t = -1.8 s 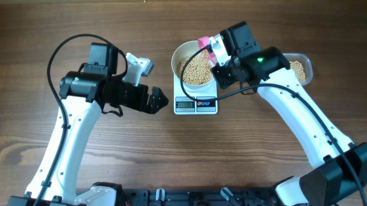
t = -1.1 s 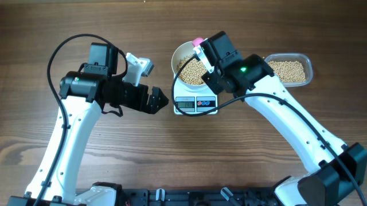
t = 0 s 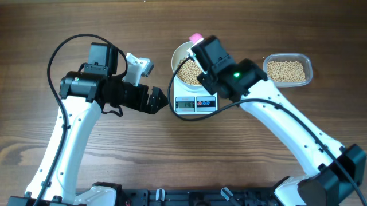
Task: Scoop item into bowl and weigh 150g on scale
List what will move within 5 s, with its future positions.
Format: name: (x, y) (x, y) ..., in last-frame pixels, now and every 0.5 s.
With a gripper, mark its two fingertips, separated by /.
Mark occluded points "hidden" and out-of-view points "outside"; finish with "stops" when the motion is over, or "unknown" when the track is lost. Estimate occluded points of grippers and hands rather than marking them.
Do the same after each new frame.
pink measuring scoop: (199, 48) (245, 49) (290, 51) (303, 52) (304, 53) (302, 54) (304, 56) (304, 58) (301, 60) (297, 62) (293, 65)
robot's right gripper: (215, 69)/(215, 69) (276, 63)/(276, 63) (300, 70)/(300, 70) (303, 71)/(303, 71) (304, 71)/(304, 71) (303, 72)/(303, 72) (306, 73)/(307, 73) (306, 75)/(306, 75) (300, 83)/(300, 83) (302, 83)/(302, 83) (296, 81)/(296, 81)

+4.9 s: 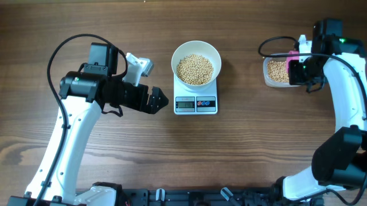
pink measuring scoop: (294, 64) (288, 68) (288, 68) (285, 71) (283, 70) (285, 73) (292, 73) (298, 69) (289, 58) (259, 51) (215, 53)
robot's right gripper: (296, 80)/(296, 80) (289, 87)/(289, 87) (290, 84)/(290, 84) (284, 90)/(285, 90) (279, 88)/(279, 88) (283, 89)/(284, 90) (291, 88)/(291, 88) (299, 84)/(299, 84) (293, 77)/(293, 77) (259, 73)/(259, 73) (225, 70)/(225, 70)

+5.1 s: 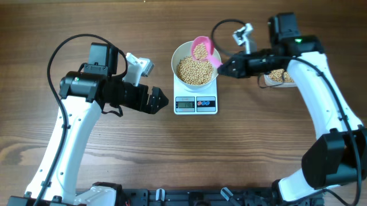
pink measuring scoop: (206, 54) (206, 56) (207, 56) (207, 55) (208, 55) (208, 55) (208, 56) (207, 56) (207, 56) (208, 52) (229, 39)
robot's right gripper: (219, 71)/(219, 71) (217, 71)/(217, 71) (217, 73)/(217, 73) (218, 71)/(218, 71) (219, 72)/(219, 71) (220, 71)/(220, 71) (220, 72)/(220, 72) (220, 72)/(220, 72) (218, 72)/(219, 72) (216, 69)/(216, 69) (238, 55)/(238, 55)

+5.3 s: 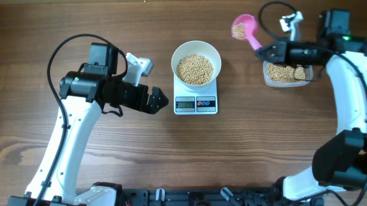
pink measuring scoop: (249, 33) (292, 47) (305, 65) (299, 67) (298, 65) (289, 71) (275, 81) (260, 92) (255, 101) (255, 108) (255, 112)
robot's right gripper: (258, 54)/(258, 54) (298, 65)/(298, 66) (309, 84)/(310, 84) (302, 84)/(303, 84) (302, 82)/(302, 82) (290, 81)/(290, 81) (283, 79)/(283, 79) (259, 110)/(259, 110) (260, 117)/(260, 117) (254, 113)/(267, 121) (261, 103)/(281, 113)

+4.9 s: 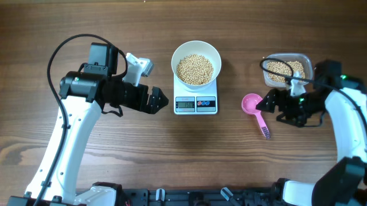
robot's right gripper: (258, 107)/(277, 118) (275, 115)/(307, 116) (278, 118)/(312, 119) (281, 112)/(315, 116) (290, 87)/(331, 87) (294, 103)/(336, 105) (288, 108)/(330, 107) (276, 103)/(315, 101) (268, 102)/(304, 99) (265, 107)/(299, 103) (265, 106)/(298, 103)

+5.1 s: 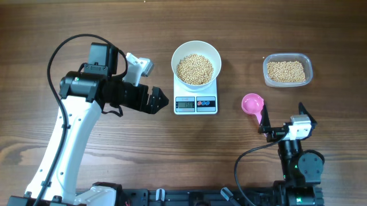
robot's left gripper: (145, 95)/(168, 102) (145, 95)/(168, 102) (145, 95)/(168, 102) (145, 95)/(168, 102) (145, 95)/(168, 102) (145, 95)/(168, 102) (145, 95)/(168, 102) (135, 95)/(161, 110) (131, 105)/(158, 121) (122, 106)/(149, 115) (111, 108)/(139, 112)

